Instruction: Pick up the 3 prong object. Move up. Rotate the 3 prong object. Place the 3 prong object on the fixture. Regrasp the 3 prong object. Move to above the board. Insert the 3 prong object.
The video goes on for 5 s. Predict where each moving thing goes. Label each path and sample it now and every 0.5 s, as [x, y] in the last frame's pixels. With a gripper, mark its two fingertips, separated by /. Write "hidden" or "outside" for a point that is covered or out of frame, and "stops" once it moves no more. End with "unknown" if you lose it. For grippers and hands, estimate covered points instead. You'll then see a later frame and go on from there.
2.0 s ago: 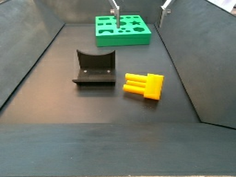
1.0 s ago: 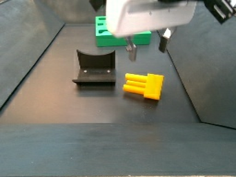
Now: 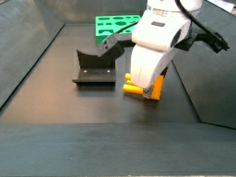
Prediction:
yellow three-prong object: [145, 86] [145, 86] [145, 86] [145, 85] [146, 82] [148, 77] [148, 66] [148, 52] [152, 49] [155, 48] [155, 49]
gripper: [148, 95]/[160, 78] [148, 96]/[158, 78] [146, 103]/[156, 85] [146, 99]/[151, 90] [148, 97]/[152, 89] [148, 95]/[153, 87] [150, 84]/[155, 76] [148, 64]/[153, 58] [147, 61]/[156, 56] [145, 61]/[157, 58] [145, 60]/[158, 59]

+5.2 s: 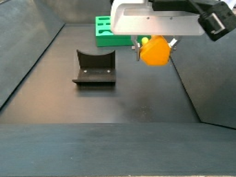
yellow three-prong object: [155, 49] [155, 50] [156, 50] [157, 50] [159, 51] [161, 52] [161, 54] [159, 55] [157, 56] [155, 60] [153, 64]
gripper: [144, 59]/[158, 59] [145, 58]/[158, 61] [146, 57]/[157, 62] [147, 56]/[156, 63] [149, 56]/[153, 63] [152, 56]/[151, 63] [154, 56]/[148, 62] [156, 57]/[146, 62] [157, 58]/[145, 60] [158, 59]/[144, 60] [156, 68]/[143, 69]

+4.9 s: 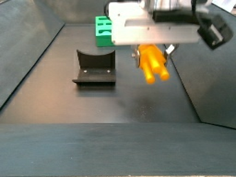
yellow three-prong object: [153, 62] [151, 74] [149, 83] stops
gripper: [157, 66]/[144, 67] [155, 77]/[142, 78] [158, 84]/[136, 85] [161, 76]/[134, 77] [165, 64]/[135, 65] [165, 59]/[137, 64] [161, 57]/[141, 68] [156, 56]/[145, 70] [151, 55]/[151, 72] [147, 55]/[156, 72] [142, 56]/[161, 71]

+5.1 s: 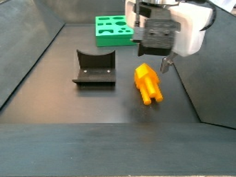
yellow three-prong object: [148, 84] [148, 84] [148, 84] [148, 84] [148, 84] [148, 84] [149, 79] [151, 68] [153, 57] [157, 41] [157, 21]
gripper: [141, 56]/[162, 70] [138, 58]/[165, 68] [136, 60]/[167, 65] [136, 63]/[166, 63] [136, 70]/[165, 70] [135, 80]/[162, 80] [141, 85]/[153, 85] [142, 75]/[155, 75] [144, 63]/[157, 63] [146, 48]/[161, 48] [149, 30]/[165, 30]

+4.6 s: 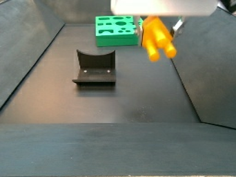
yellow three-prong object: [157, 37] [157, 17] [145, 14] [132, 11] [120, 9] [109, 12] [98, 15] [95, 30] [95, 52] [94, 61] [94, 61]
gripper: [147, 44]/[162, 44] [146, 27]/[162, 27] [130, 19]/[145, 19] [120, 17]/[135, 18] [112, 18]/[126, 18] [97, 18]/[111, 19] [87, 17]/[101, 17] [88, 24]/[102, 24] [89, 50]/[101, 50] [89, 58]/[101, 58] [82, 58]/[108, 58]

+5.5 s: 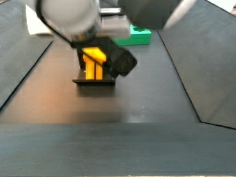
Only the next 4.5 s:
gripper: [78, 41]/[106, 40] [76, 16]/[106, 14] [78, 5]/[108, 3] [78, 7]/[108, 4] [78, 8]/[109, 5] [78, 7]/[110, 5] [79, 5]/[112, 3] [79, 5]/[113, 2] [81, 20]/[113, 17] [83, 41]/[112, 39]

